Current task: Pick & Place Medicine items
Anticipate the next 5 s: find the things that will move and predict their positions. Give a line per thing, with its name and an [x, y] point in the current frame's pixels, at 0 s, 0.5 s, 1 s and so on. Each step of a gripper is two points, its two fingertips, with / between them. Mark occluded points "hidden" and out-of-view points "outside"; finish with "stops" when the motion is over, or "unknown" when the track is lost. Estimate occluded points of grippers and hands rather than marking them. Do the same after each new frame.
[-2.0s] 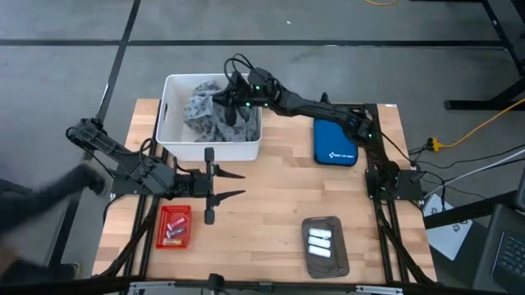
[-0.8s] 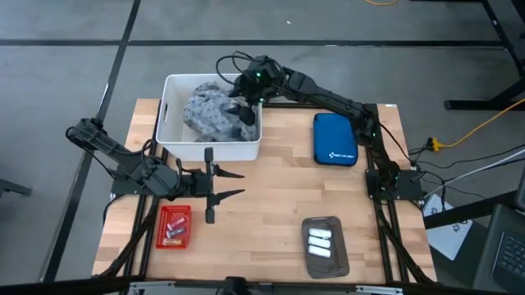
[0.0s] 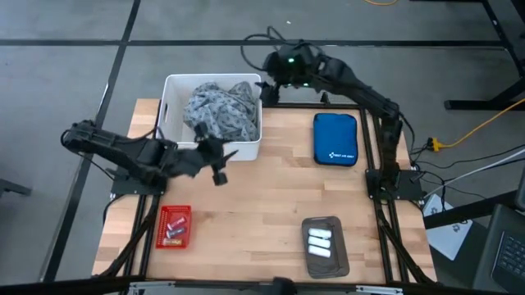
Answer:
robot's left gripper: [234, 143]/[237, 152] [229, 108]/[232, 114] [210, 118]/[213, 121] [210, 115]/[213, 118] [216, 104]/[217, 109] [200, 128]/[197, 134] [206, 156]/[201, 162] [206, 175]/[201, 181] [216, 175]/[213, 181] [218, 172]/[216, 178] [218, 167]/[216, 173]
robot's right gripper: [255, 83]/[262, 67] [268, 99]/[274, 81] [272, 107]/[279, 88] [272, 107]/[279, 88] [269, 117]/[273, 98] [286, 174]/[278, 155] [337, 204]/[313, 195] [325, 184]/[316, 167] [353, 173]/[349, 155] [350, 171]/[347, 154] [337, 178]/[333, 162]

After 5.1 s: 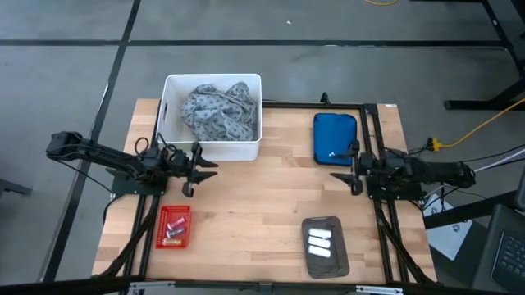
robot's left gripper: [218, 165]/[218, 171] [221, 164]/[221, 170] [210, 159]/[209, 165] stops

